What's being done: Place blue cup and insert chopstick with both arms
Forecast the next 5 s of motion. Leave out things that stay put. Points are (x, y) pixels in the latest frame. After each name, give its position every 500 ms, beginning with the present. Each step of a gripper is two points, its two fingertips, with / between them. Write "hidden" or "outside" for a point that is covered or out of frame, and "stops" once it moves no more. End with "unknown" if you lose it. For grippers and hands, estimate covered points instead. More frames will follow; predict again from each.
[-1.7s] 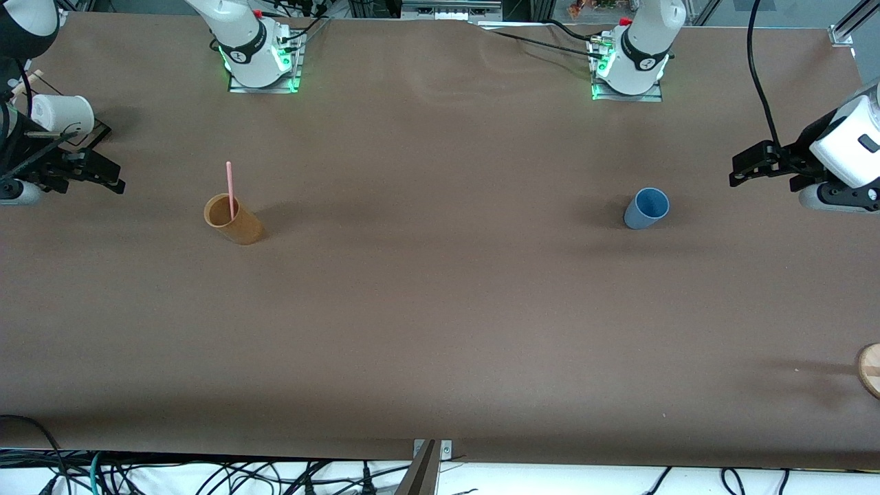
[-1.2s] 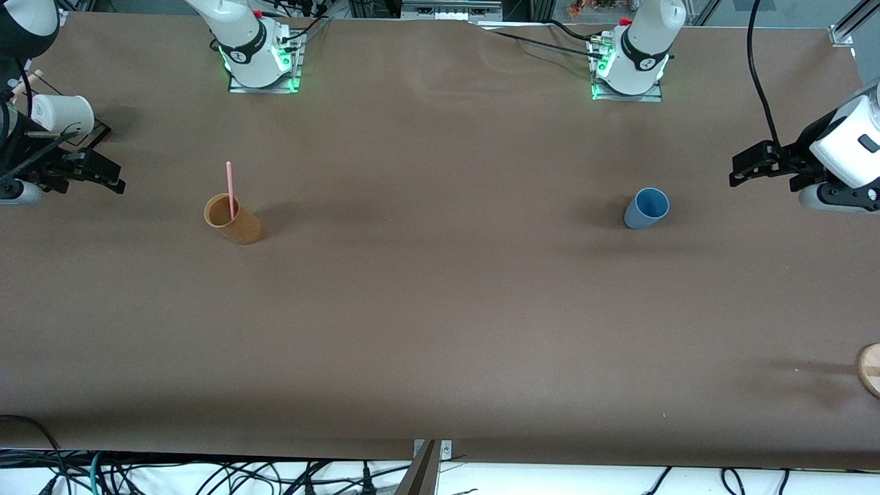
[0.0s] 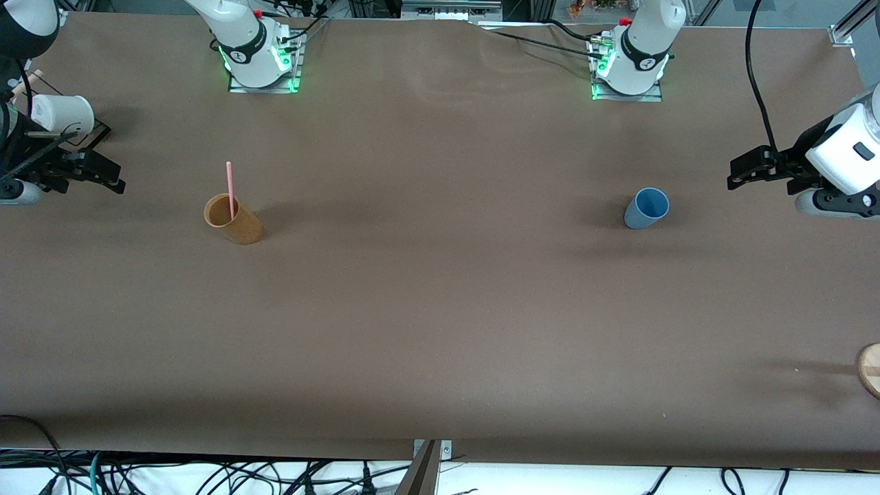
blue cup: (646, 209) (646, 209) (646, 209) (646, 209) (646, 209) (646, 209) (646, 209) (646, 209) (646, 209) (604, 216) (555, 225)
robot's left gripper: (731, 184)/(786, 188) (734, 191)/(788, 194) (725, 197)/(777, 201) (705, 220)/(752, 224) (672, 217)/(712, 223) (660, 205)/(699, 210) (654, 205)/(692, 211) (652, 208)/(687, 214) (658, 212)/(674, 215) (664, 212)/(666, 212) (629, 219)/(632, 219)

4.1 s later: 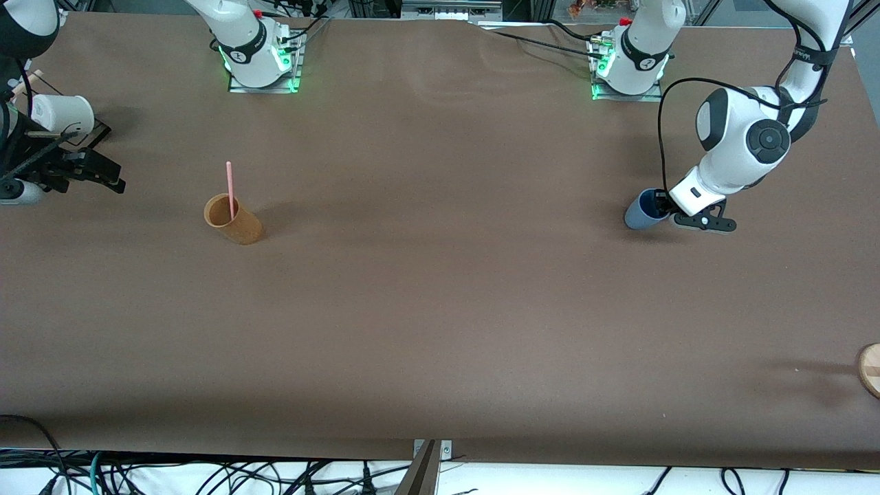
blue cup: (646, 209) (597, 218) (547, 226) (494, 234) (427, 235) (410, 234) stops
robot's left gripper: (660, 213)/(671, 214) (664, 212)/(666, 212) (617, 219)/(620, 219) (508, 231)/(510, 231) (440, 231)/(442, 231) (424, 230)/(426, 230) (417, 236)/(430, 235) (420, 244)/(460, 240) (502, 256)/(549, 255) (640, 248)/(691, 246) (731, 227)/(781, 217)
robot's right gripper: (69, 188)/(121, 189) (69, 188)/(121, 189) (69, 188)/(121, 189) (69, 188)/(121, 189) (69, 188)/(121, 189) (68, 188)/(121, 189) (68, 188)/(121, 189) (86, 180)/(135, 184) (169, 181)/(208, 197) (211, 180)/(239, 194) (232, 181)/(238, 184)

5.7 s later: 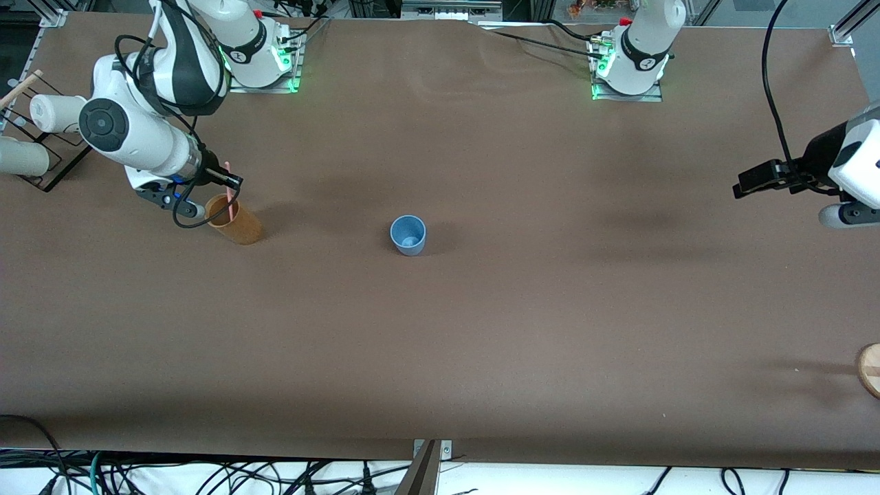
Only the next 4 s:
pink chopstick: (230, 198) (218, 178) (315, 168) (379, 188) (415, 205) (416, 211) stops
robot's right gripper: (230, 181)/(233, 183) (216, 155)/(220, 157) (309, 139)/(313, 141) (412, 181)/(415, 184) (426, 179)/(429, 181) (411, 191)/(418, 197) (371, 197)/(403, 219) (261, 212)/(303, 224) (152, 197)/(206, 199)

